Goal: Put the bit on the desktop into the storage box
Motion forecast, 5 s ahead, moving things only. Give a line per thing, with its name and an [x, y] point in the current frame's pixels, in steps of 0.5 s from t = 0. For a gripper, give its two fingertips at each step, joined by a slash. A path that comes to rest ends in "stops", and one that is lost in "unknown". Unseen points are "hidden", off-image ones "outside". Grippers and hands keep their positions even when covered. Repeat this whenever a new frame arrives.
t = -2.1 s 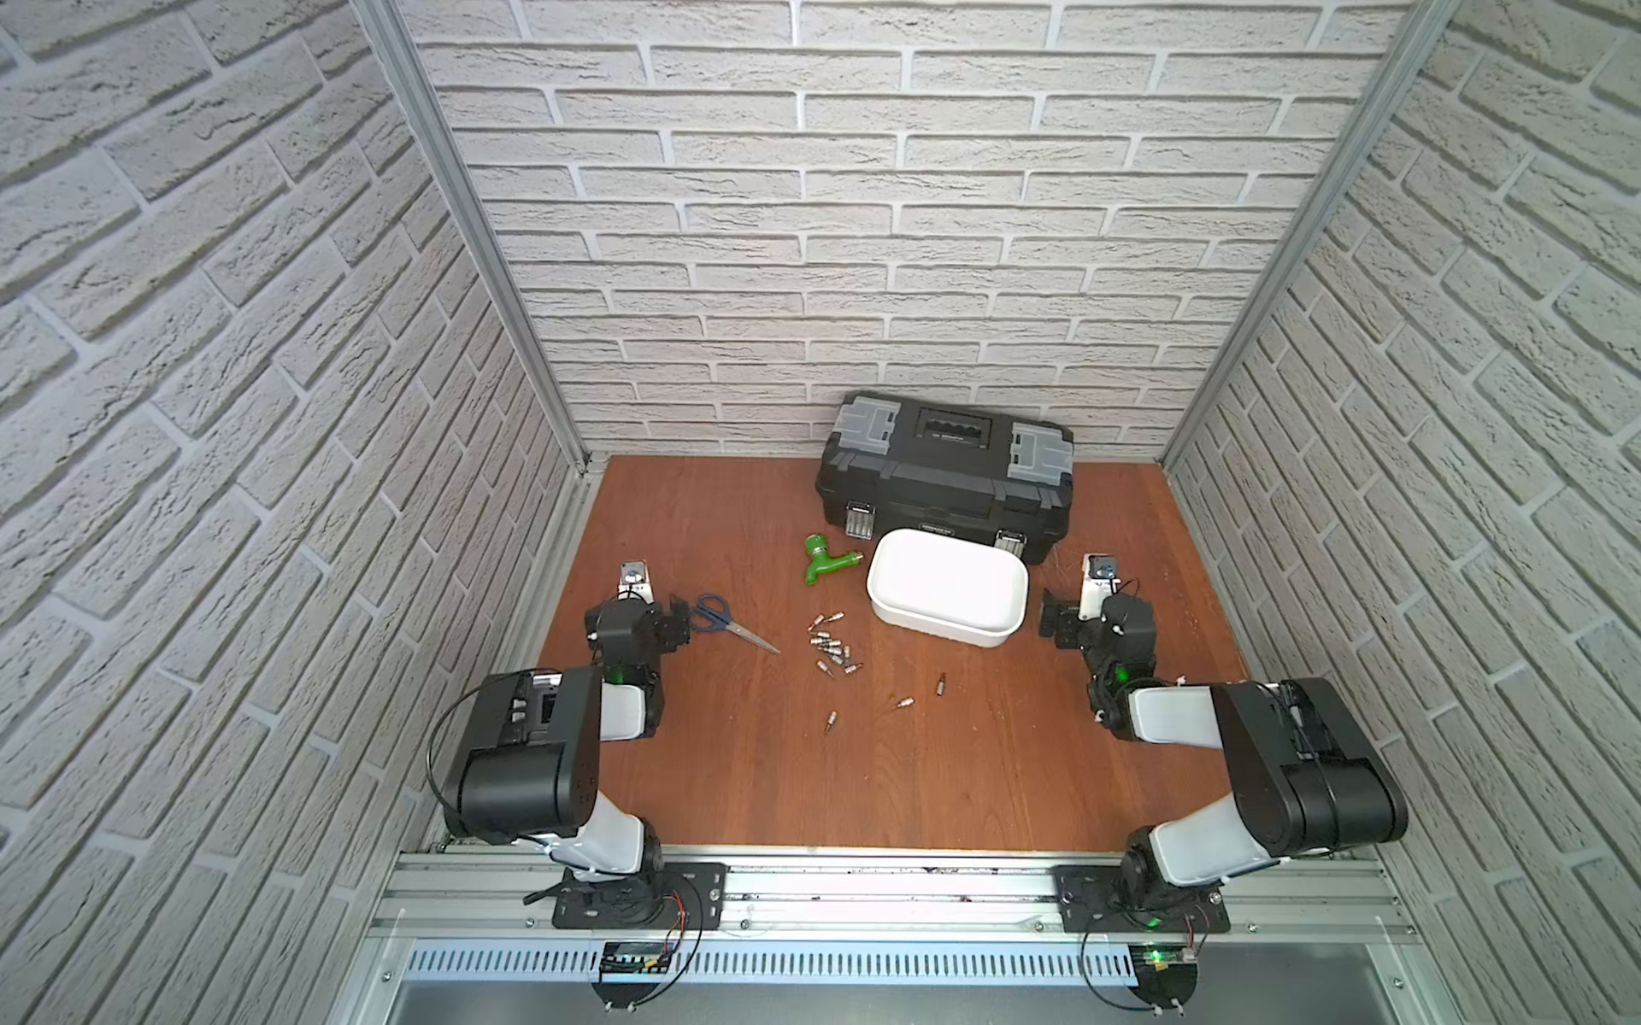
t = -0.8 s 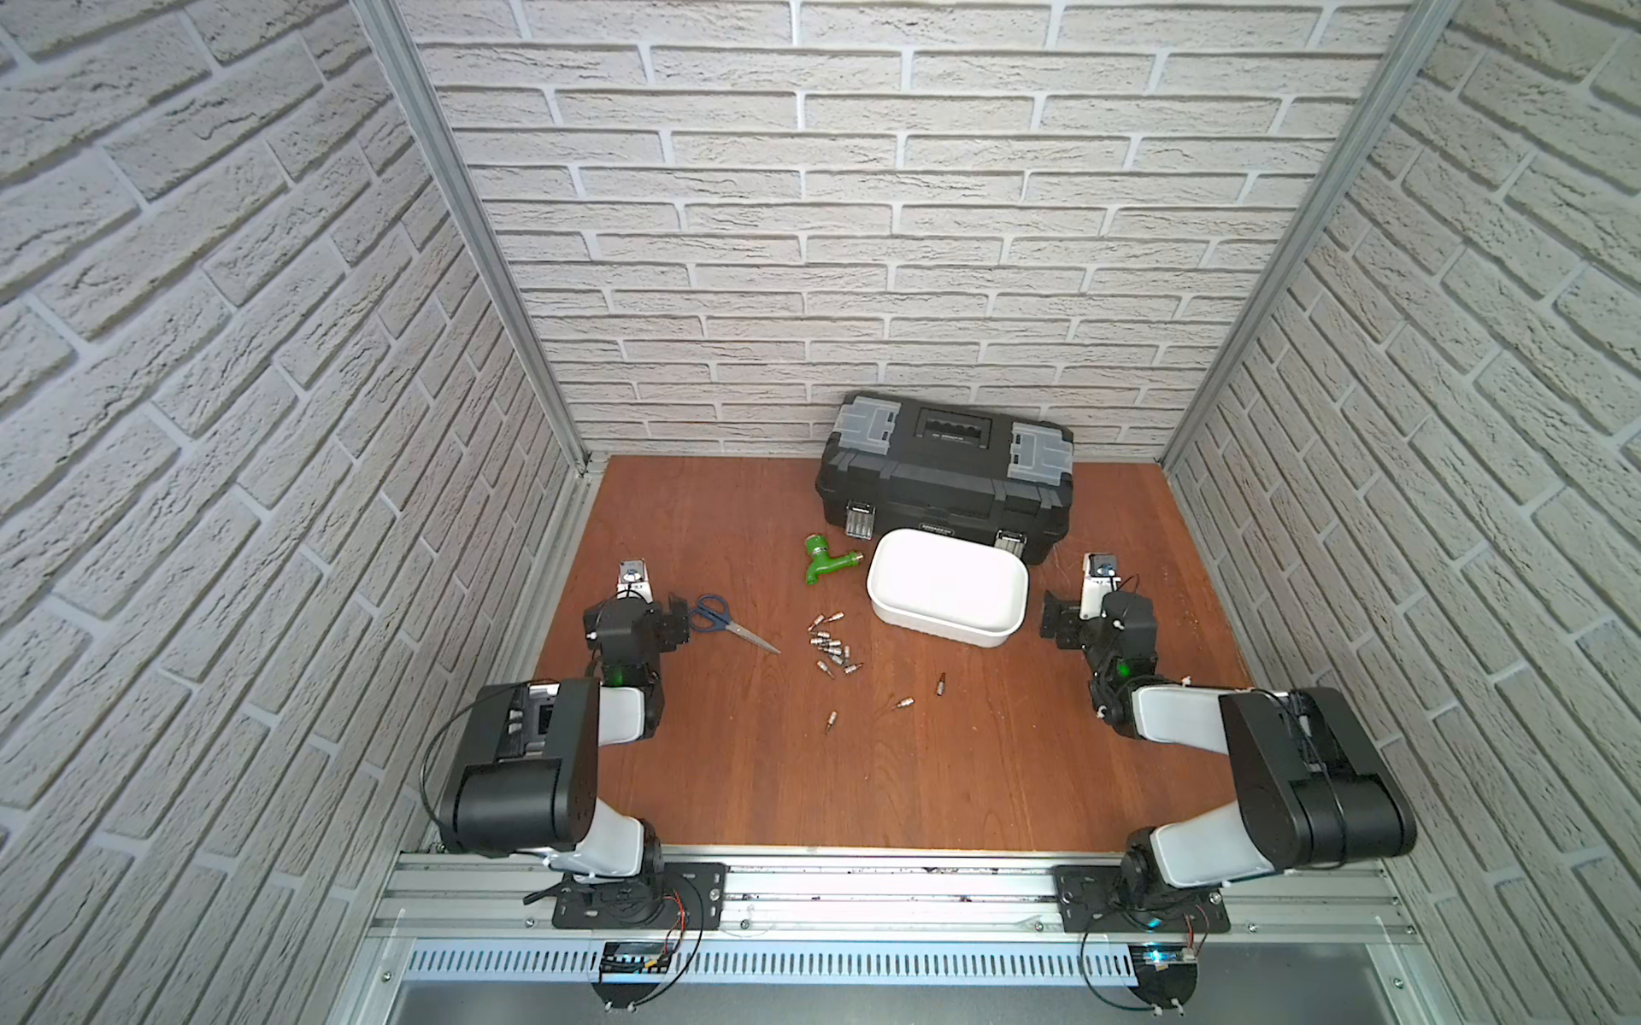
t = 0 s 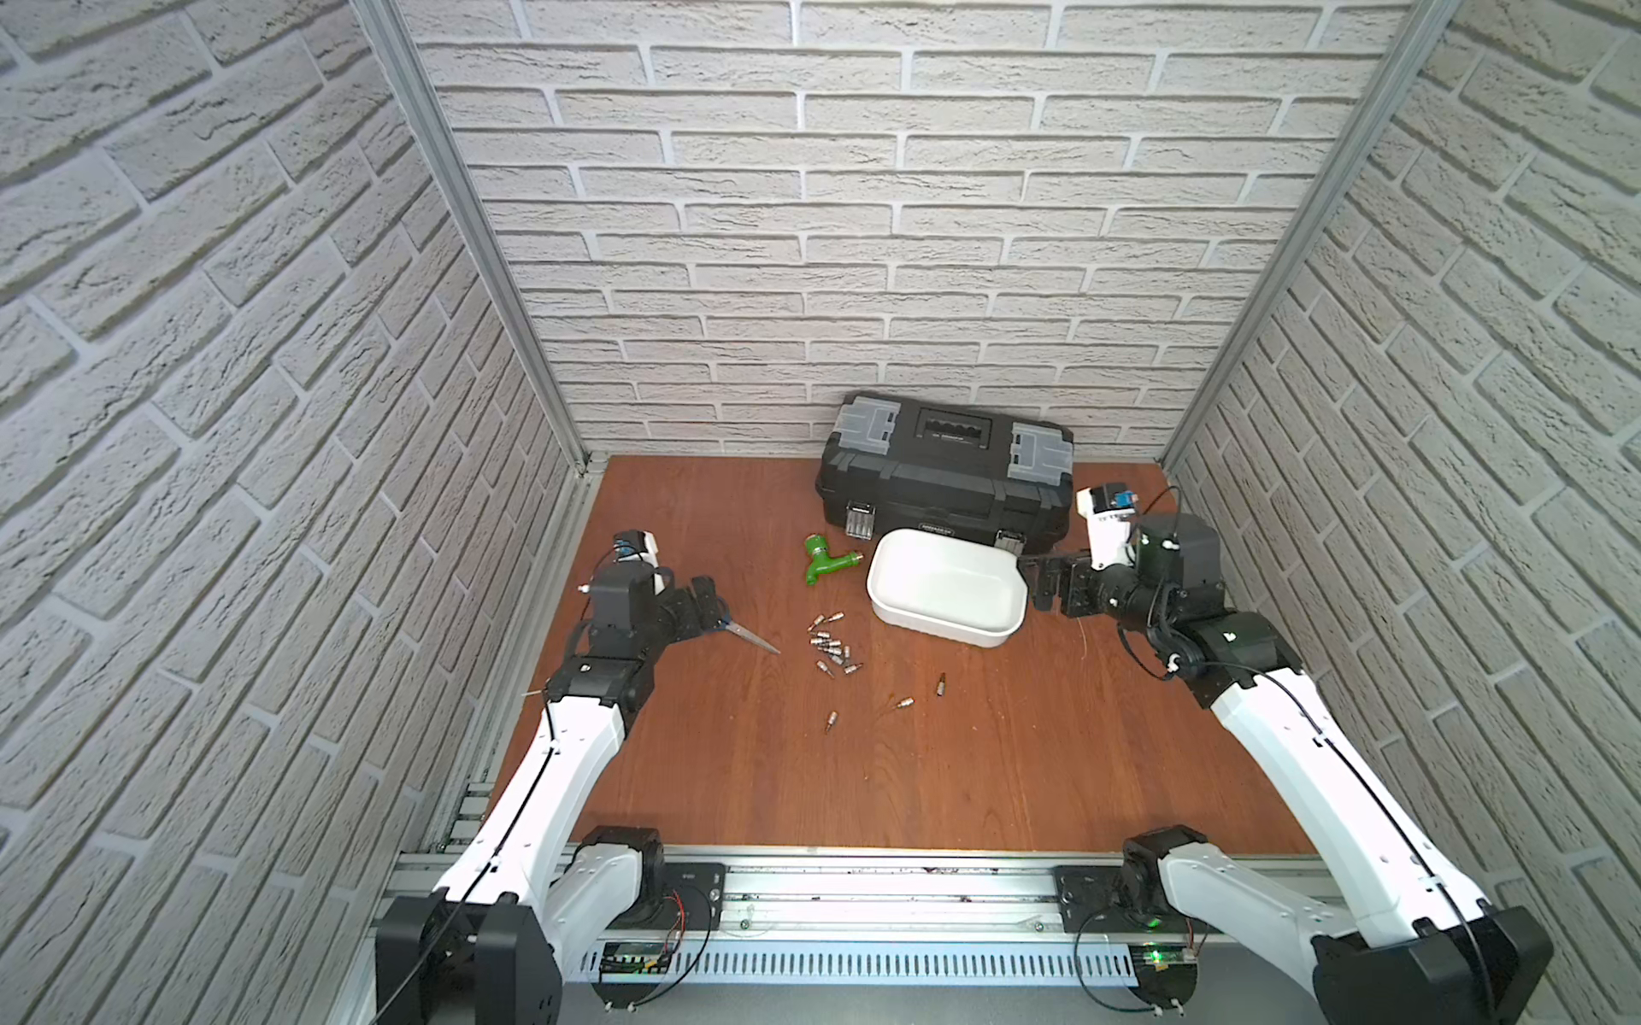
left gripper: [726, 620]/[715, 589] [754, 659]/[751, 628] stops
right gripper: [1031, 607]/[1021, 564] [956, 659]/[928, 625] [918, 710]/[879, 684] [913, 715]/[878, 695] [911, 715]/[883, 703] [909, 714]/[889, 708] [906, 713]/[894, 709] [913, 675]/[903, 673] [954, 603]/[944, 598] [958, 599]/[948, 594] [952, 613]/[940, 607]

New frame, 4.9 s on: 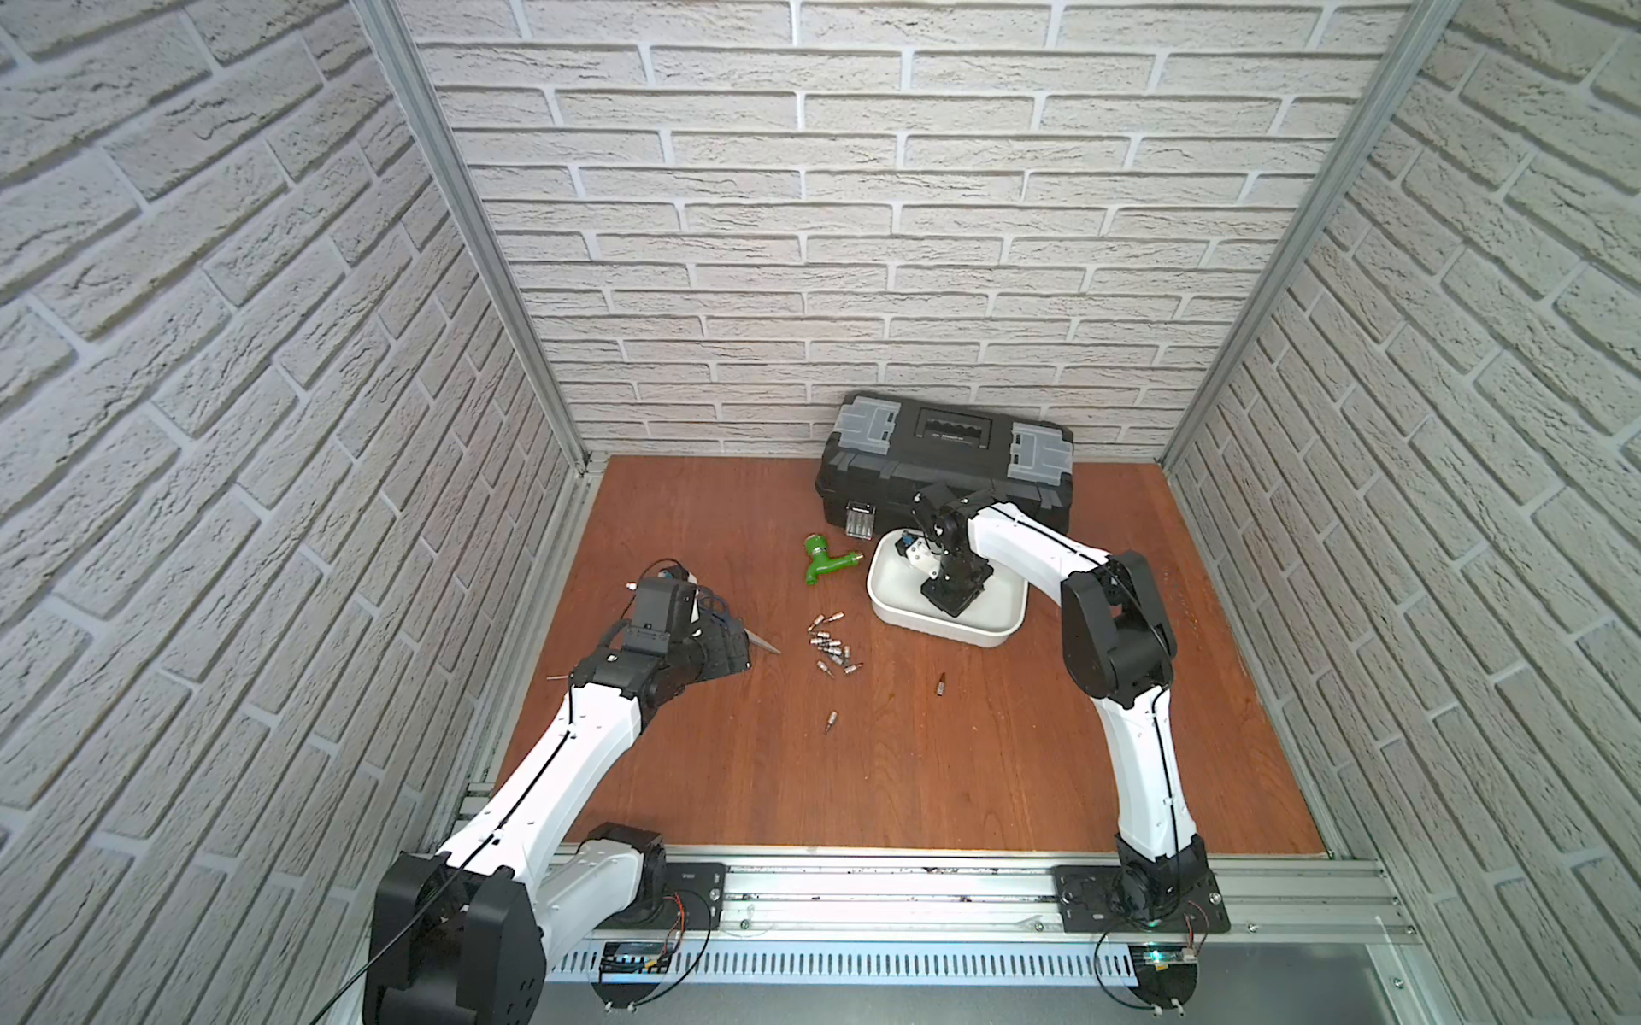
right gripper: [951, 612]/[941, 607] [953, 614]/[937, 605] [960, 617]/[936, 601] [974, 614]/[947, 586] [992, 620]/[969, 582] [954, 674]/[933, 633] [941, 717]/[926, 687] [936, 710]/[920, 689] [932, 703]/[920, 689] [933, 704]/[923, 693] [933, 682]/[923, 674]

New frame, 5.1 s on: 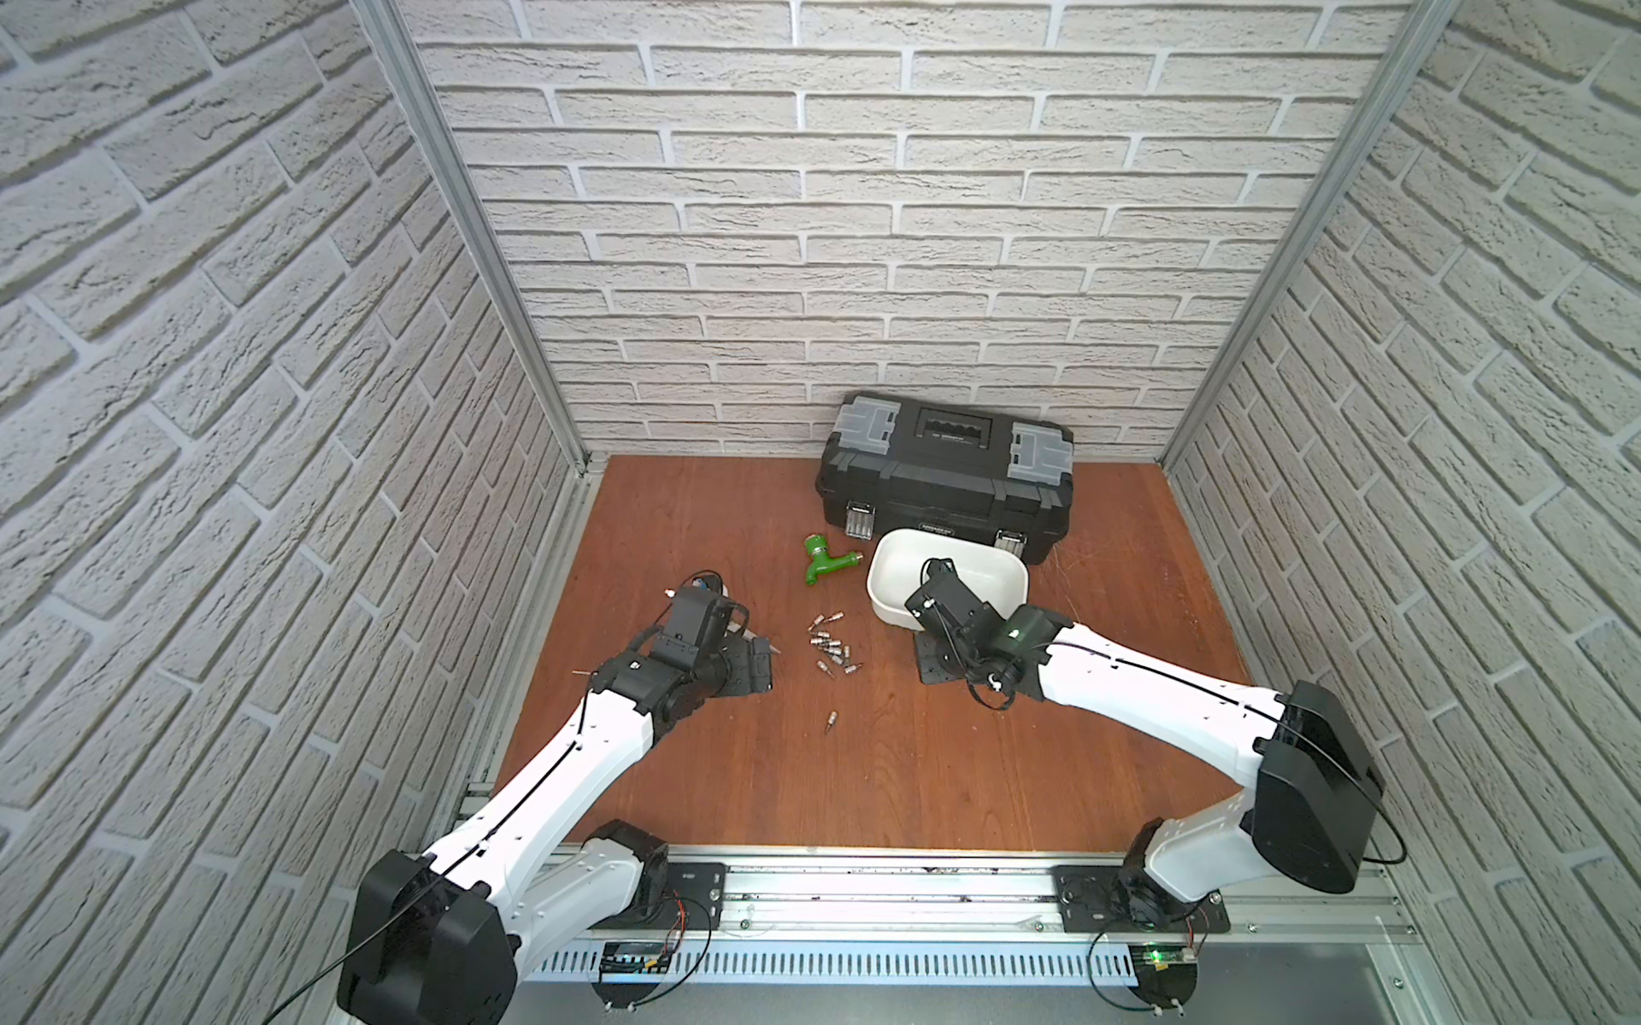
left gripper: [769, 687]/[767, 646] [769, 689]/[767, 648] [769, 687]/[767, 648] [771, 687]/[768, 648] [773, 687]/[771, 648] [775, 688]/[774, 648] [777, 689]/[777, 648] [806, 706]/[816, 667] [828, 718]/[851, 694] [825, 721]/[846, 726] [824, 726]/[843, 731]
right gripper: [933, 676]/[923, 669] [959, 612]/[949, 605] [967, 605]/[956, 600] [960, 613]/[948, 606] [958, 616]/[944, 607] [962, 612]/[947, 601] [967, 607]/[949, 594] [1017, 615]/[1010, 573] [1085, 650]/[1097, 604] [1120, 664]/[1141, 612] [1120, 664]/[1141, 612]

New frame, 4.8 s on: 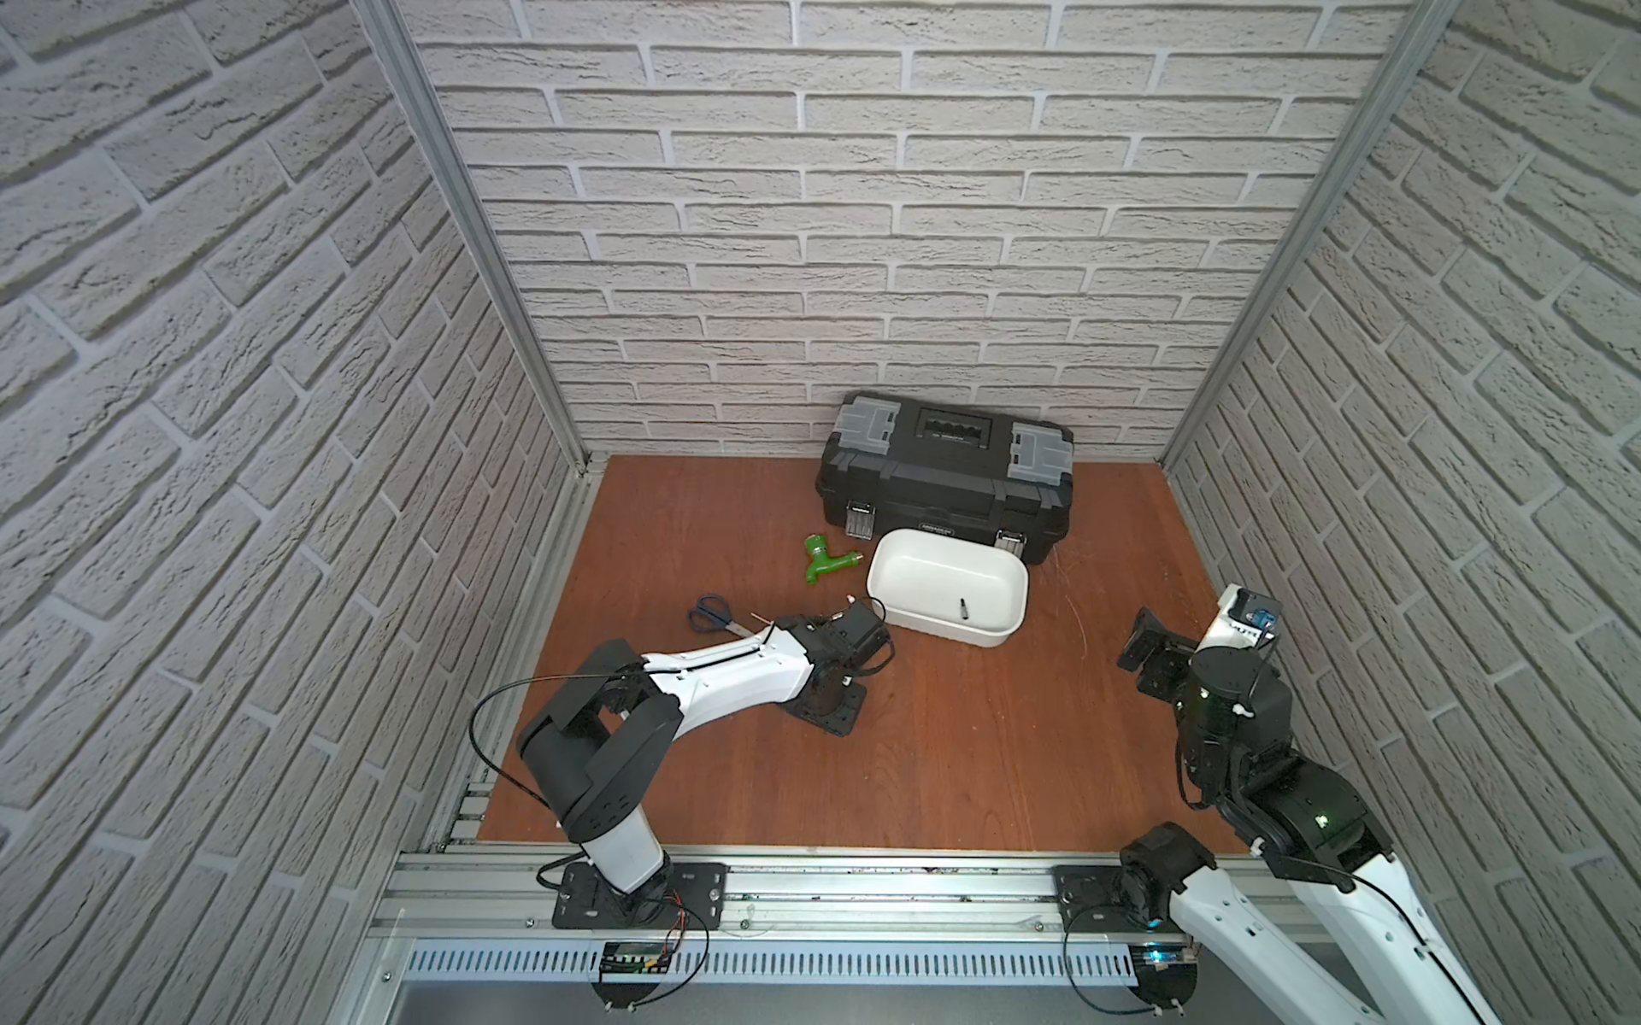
left gripper: [823, 725]/[844, 730] [825, 727]/[842, 732] [828, 728]/[839, 731] [832, 724]/[842, 727] [863, 674]/[874, 677] [905, 628]/[915, 627] [923, 606]/[933, 603] [925, 603]/[937, 600] [924, 604]/[938, 600] [923, 605]/[938, 600] [911, 612]/[930, 595]

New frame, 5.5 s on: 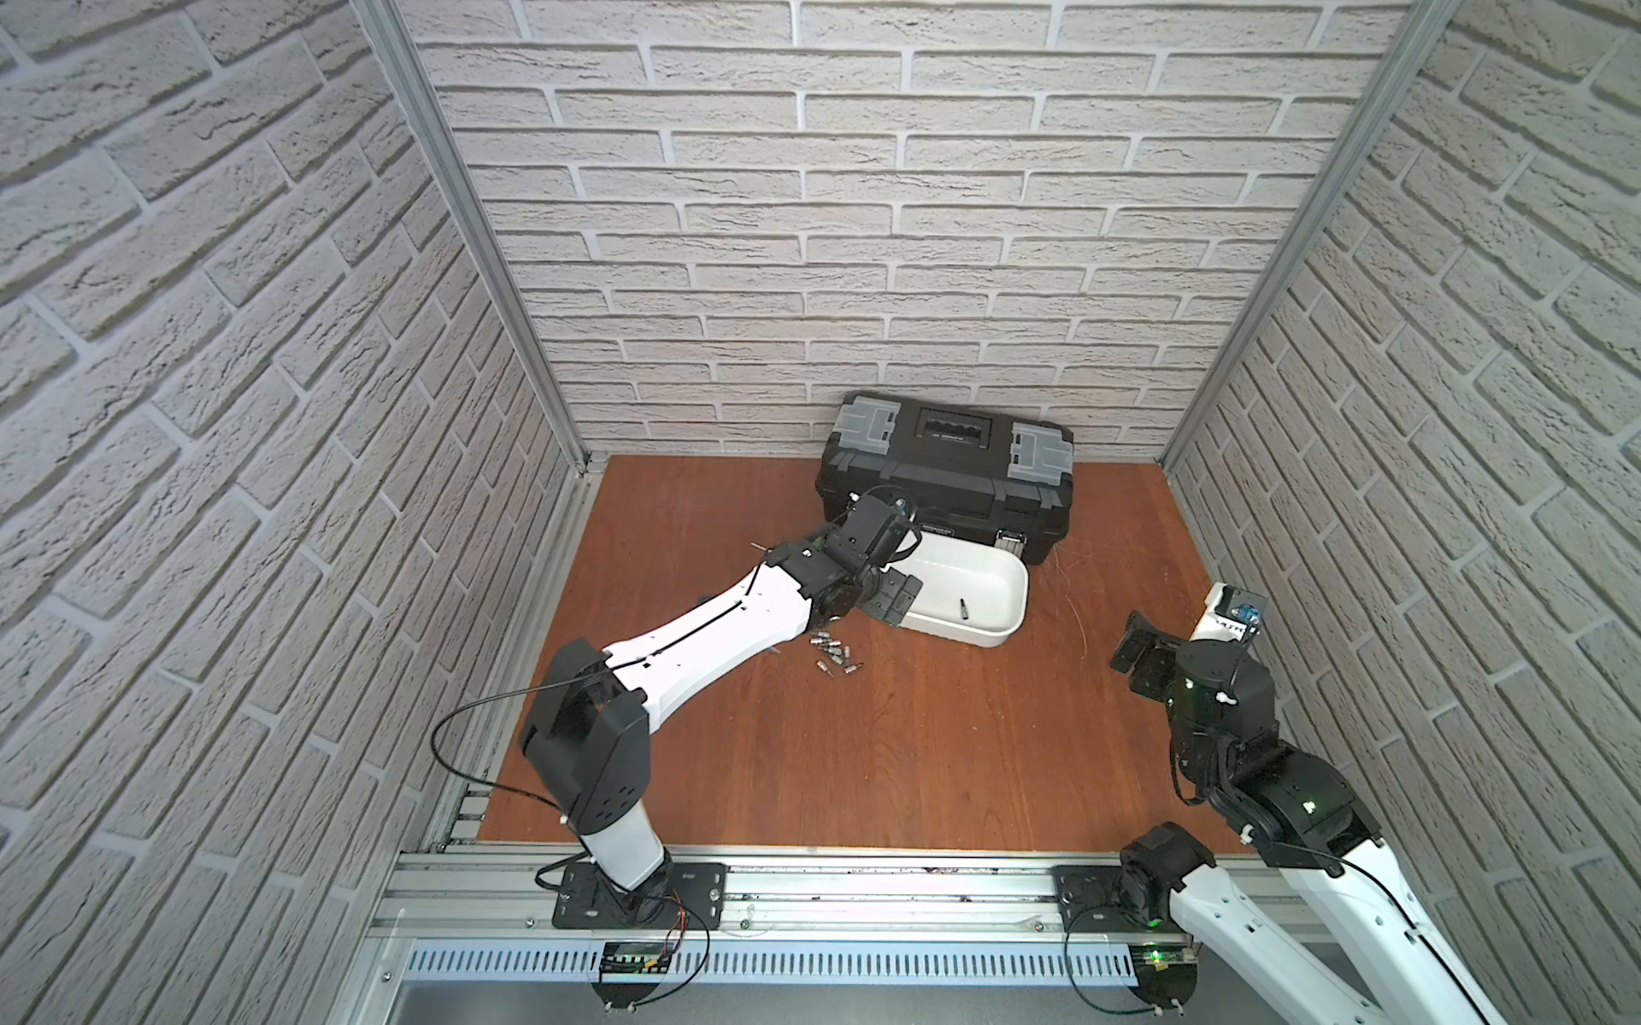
left gripper: [895, 623]/[918, 589] [836, 641]/[862, 634] [815, 650]/[845, 647] [808, 666]/[838, 664] [810, 666]/[838, 664] [812, 666]/[838, 664] [813, 673]/[838, 668] [815, 676]/[838, 671] [815, 676]/[835, 671] [815, 672]/[829, 669] [811, 667]/[822, 664]

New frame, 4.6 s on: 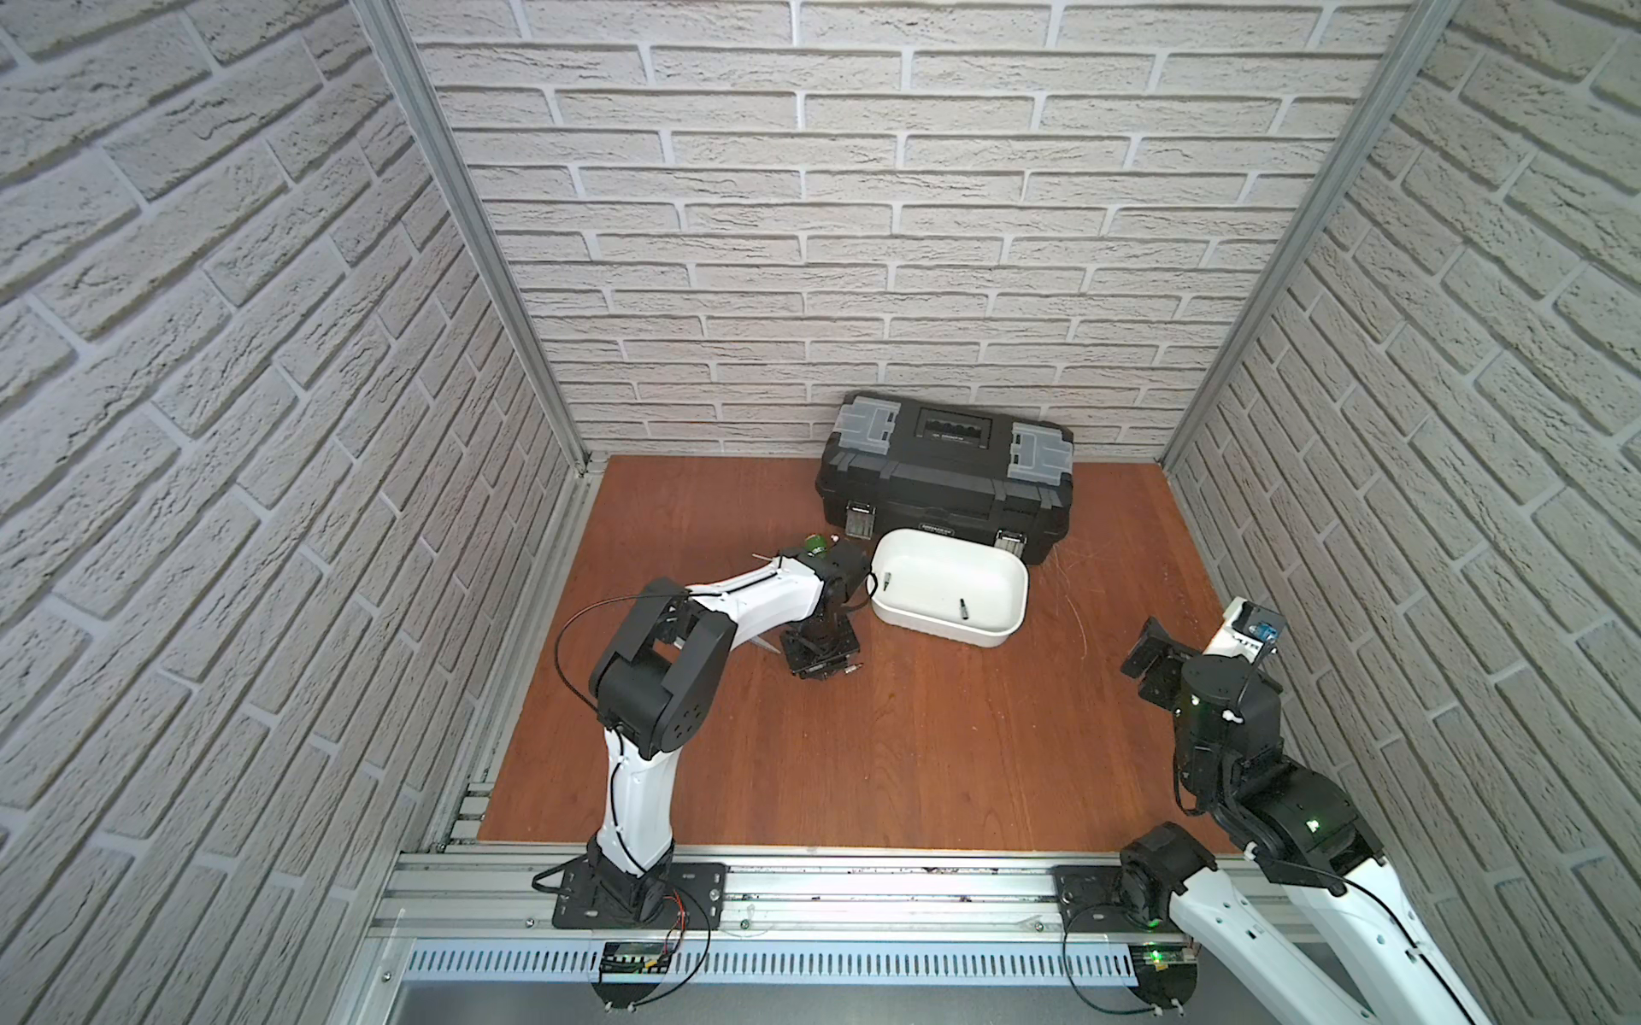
left gripper: [815, 671]/[828, 669] [810, 666]/[820, 664] [820, 659]/[831, 656] [864, 602]/[875, 599] [893, 582]/[903, 580] [900, 586]/[910, 583] [897, 588]/[913, 586] [898, 592]/[922, 588] [890, 606]/[916, 603] [859, 655]/[890, 630] [851, 666]/[880, 640]

